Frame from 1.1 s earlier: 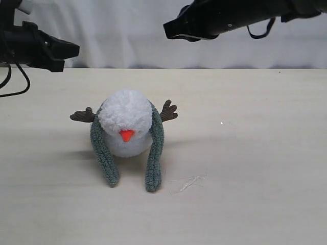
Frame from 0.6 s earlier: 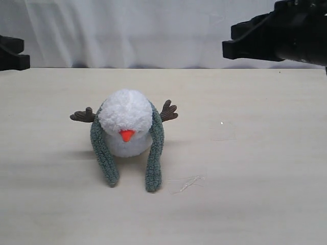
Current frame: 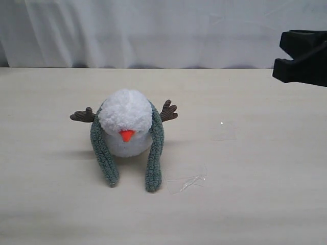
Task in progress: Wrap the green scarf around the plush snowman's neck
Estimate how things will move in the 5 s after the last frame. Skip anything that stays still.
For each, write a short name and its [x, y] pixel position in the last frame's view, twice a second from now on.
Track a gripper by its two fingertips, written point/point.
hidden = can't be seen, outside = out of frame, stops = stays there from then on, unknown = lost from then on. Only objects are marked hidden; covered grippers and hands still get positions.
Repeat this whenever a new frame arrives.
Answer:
robot's right gripper: [284, 38]/[286, 37] [326, 3]/outside outside stops

